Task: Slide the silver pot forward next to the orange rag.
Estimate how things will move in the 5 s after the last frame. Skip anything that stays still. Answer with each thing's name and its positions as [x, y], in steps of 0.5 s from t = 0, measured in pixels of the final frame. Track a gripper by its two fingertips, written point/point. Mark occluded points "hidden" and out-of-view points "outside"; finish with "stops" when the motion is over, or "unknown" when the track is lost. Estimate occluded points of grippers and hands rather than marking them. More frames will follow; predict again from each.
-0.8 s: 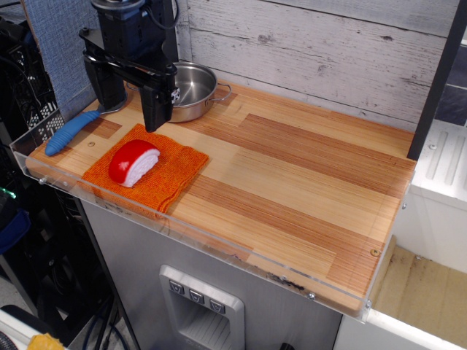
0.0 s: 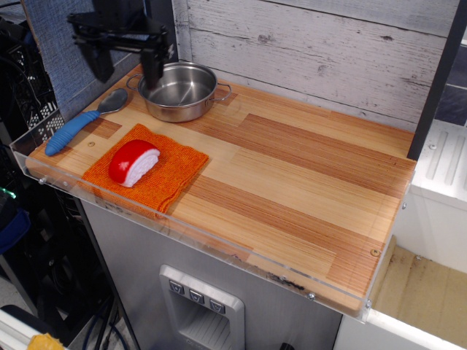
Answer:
silver pot: [179, 91] [179, 91] [179, 91] [173, 92] [167, 93] [165, 96] [165, 91] [149, 74] [136, 77] [150, 109] [191, 149]
black robot gripper: [104, 79]/[153, 87] [124, 78]/[169, 86] [144, 76]/[185, 84] [160, 90]/[199, 101] [176, 104]/[213, 118] [183, 108]/[204, 116] [186, 89]/[199, 97] [169, 63]/[182, 70] [164, 65]/[178, 72] [186, 104]/[200, 111] [230, 154]/[242, 161]

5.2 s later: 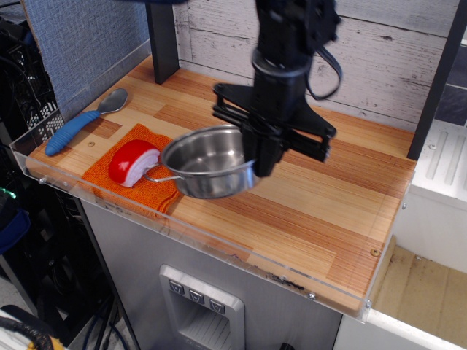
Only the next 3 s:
silver pot: [214, 160] [233, 178] [236, 180] [236, 189] [239, 192] stops
black robot gripper: [252, 169]/[263, 176] [266, 186]/[276, 193] [268, 192]/[277, 199] [264, 207]/[284, 218] [242, 176]/[292, 198] [166, 71]/[220, 83] [143, 50]/[195, 59]

